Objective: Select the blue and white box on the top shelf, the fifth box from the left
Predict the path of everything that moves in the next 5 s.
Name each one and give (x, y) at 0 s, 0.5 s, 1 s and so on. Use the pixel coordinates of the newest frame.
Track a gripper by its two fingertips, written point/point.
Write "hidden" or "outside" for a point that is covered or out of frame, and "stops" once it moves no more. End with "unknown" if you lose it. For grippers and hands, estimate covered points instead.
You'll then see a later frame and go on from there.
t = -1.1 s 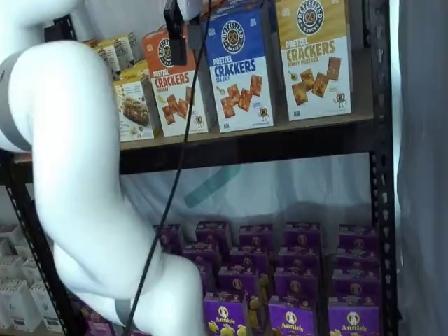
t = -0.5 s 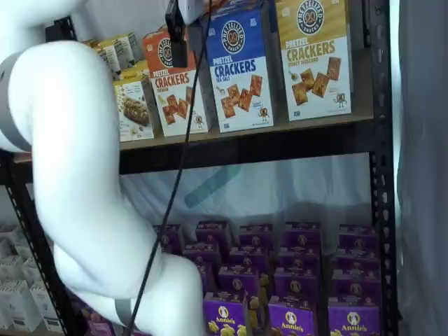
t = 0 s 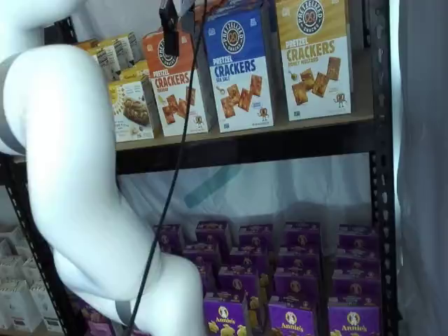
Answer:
robot gripper: (171, 55)/(188, 31) (176, 40)/(193, 14) (192, 30)/(207, 6) (205, 30)/(218, 6) (211, 34)/(224, 9) (218, 37)/(229, 11) (219, 41)/(228, 20) (219, 45)/(226, 29) (219, 47)/(224, 35) (217, 47)/(223, 35) (213, 47)/(219, 35)

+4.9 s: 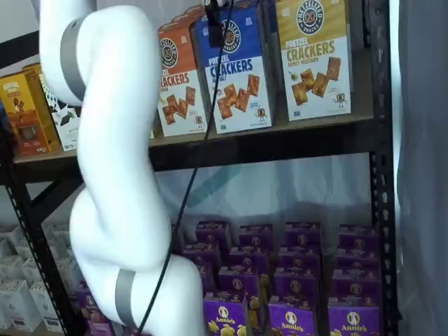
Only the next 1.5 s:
blue and white pretzel crackers box: (236, 70) (226, 79) (223, 103) (221, 125)
robot gripper: (216, 46)/(221, 34) (205, 54)/(212, 42) (200, 79)/(207, 66) (197, 102)/(205, 88)

